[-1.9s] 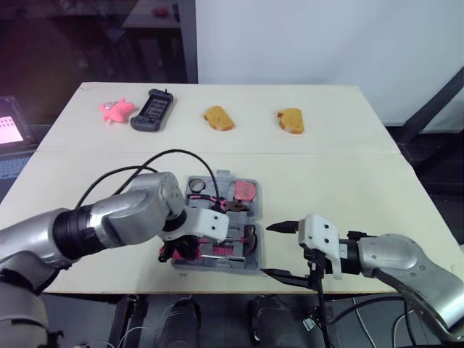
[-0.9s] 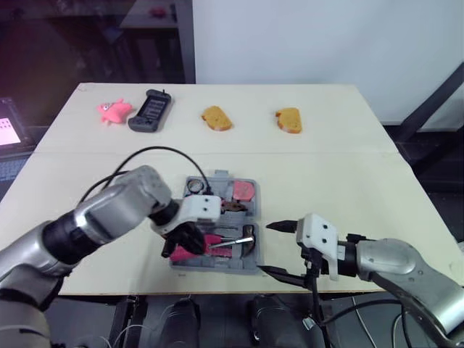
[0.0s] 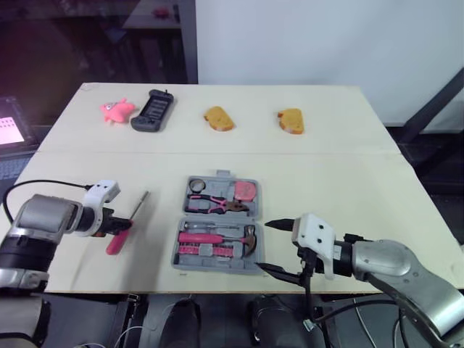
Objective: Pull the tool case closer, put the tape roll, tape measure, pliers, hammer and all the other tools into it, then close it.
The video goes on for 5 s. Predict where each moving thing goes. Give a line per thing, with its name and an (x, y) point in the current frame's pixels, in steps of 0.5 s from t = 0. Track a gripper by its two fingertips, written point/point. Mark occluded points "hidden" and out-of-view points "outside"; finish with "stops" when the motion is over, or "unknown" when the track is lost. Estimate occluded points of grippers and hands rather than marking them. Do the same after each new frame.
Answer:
pink-handled screwdriver: (126, 225) (127, 224) (128, 222) (142, 228) (166, 239) (190, 250) (201, 255) (209, 258) (216, 261) stops
left gripper: (129, 228)/(133, 222) (129, 228)/(133, 222) (130, 228)/(133, 222) (141, 235)/(145, 227) (161, 247)/(165, 235) (180, 258)/(185, 243) (192, 263)/(196, 248) (202, 265)/(205, 251) (211, 268)/(213, 254) (215, 273)/(217, 253) (218, 271)/(219, 252)
right gripper: (264, 224)/(255, 263) (264, 223)/(254, 261) (263, 221)/(253, 260) (267, 219)/(257, 257) (273, 216)/(263, 254) (279, 213)/(269, 251) (279, 216)/(269, 255) (277, 220)/(268, 260) (275, 224)/(267, 264) stops

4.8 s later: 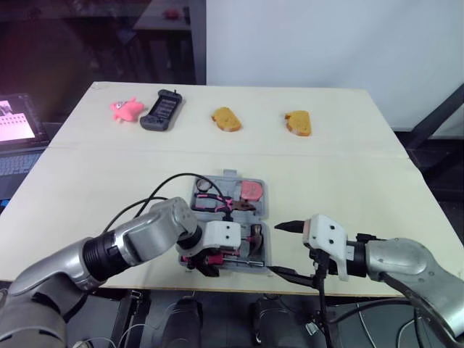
pink-handled screwdriver: (218, 260) (219, 259) (220, 258) (220, 258) (218, 258) (219, 258) (219, 258) (213, 278) (210, 286) stops
grey tool case: (226, 223) (226, 223) (226, 223) (226, 223) (225, 223) (226, 222) (228, 222) (221, 237) (217, 243) stops
black tape roll: (204, 184) (204, 184) (204, 183) (203, 183) (203, 183) (204, 183) (206, 183) (198, 195) (193, 201) (187, 203) (185, 204)
pink tape measure: (252, 191) (251, 190) (251, 189) (251, 189) (250, 189) (251, 190) (253, 190) (248, 201) (243, 205) (237, 204) (235, 203)
pink and black pliers: (223, 204) (223, 203) (223, 203) (222, 203) (221, 203) (223, 203) (224, 203) (217, 216) (213, 222) (209, 223) (207, 223)
pink-handled hammer: (225, 237) (225, 237) (225, 236) (225, 236) (224, 236) (226, 236) (227, 236) (221, 253) (216, 260) stops
clear tester screwdriver: hidden hidden (216, 224) (216, 224) (215, 224) (217, 224) (218, 224) (213, 240) (209, 246) stops
left gripper: (218, 276)/(220, 252) (217, 265)/(218, 251) (216, 258)/(217, 252) (215, 261)/(217, 255) (213, 254)/(215, 249) (204, 234)/(205, 230) (194, 214)/(195, 211) (187, 229)/(188, 226) (182, 236)/(183, 233) (179, 239)/(179, 236) (173, 237)/(173, 234)
right gripper: (274, 227)/(266, 267) (273, 226)/(266, 266) (273, 225)/(266, 265) (275, 226)/(266, 264) (274, 223)/(266, 259) (267, 220)/(264, 240) (261, 217)/(262, 220) (257, 231)/(258, 234) (253, 236)/(254, 239) (249, 233)/(250, 236) (253, 230)/(254, 233)

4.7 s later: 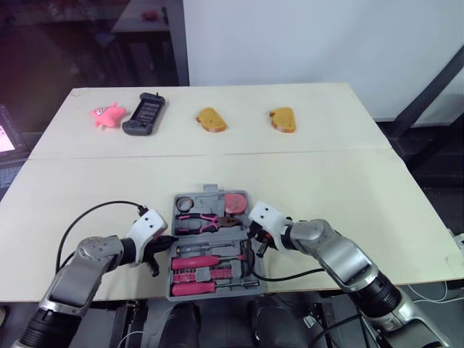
grey tool case: (214, 244) (214, 243) (215, 243) (216, 243) (216, 243) (216, 243) (217, 243) (216, 242) (213, 241) (210, 251) (209, 266)
black tape roll: (184, 204) (185, 204) (185, 203) (186, 203) (186, 203) (186, 203) (187, 203) (185, 201) (179, 199) (174, 199) hidden
left gripper: (178, 240)/(178, 237) (169, 235)/(169, 233) (161, 231)/(161, 228) (172, 248)/(172, 245) (189, 267)/(189, 264) (198, 274)/(198, 271) (200, 274)/(200, 271) (200, 274)/(200, 270) (191, 264)/(191, 260) (160, 244)/(160, 241) (132, 236)/(132, 233)
right gripper: (248, 232)/(249, 235) (256, 228)/(257, 231) (265, 224)/(266, 227) (269, 223)/(269, 226) (267, 225)/(268, 228) (261, 225)/(260, 228) (249, 215)/(248, 218) (238, 198)/(240, 202) (234, 186)/(237, 191) (236, 203)/(235, 213) (240, 226)/(233, 245)

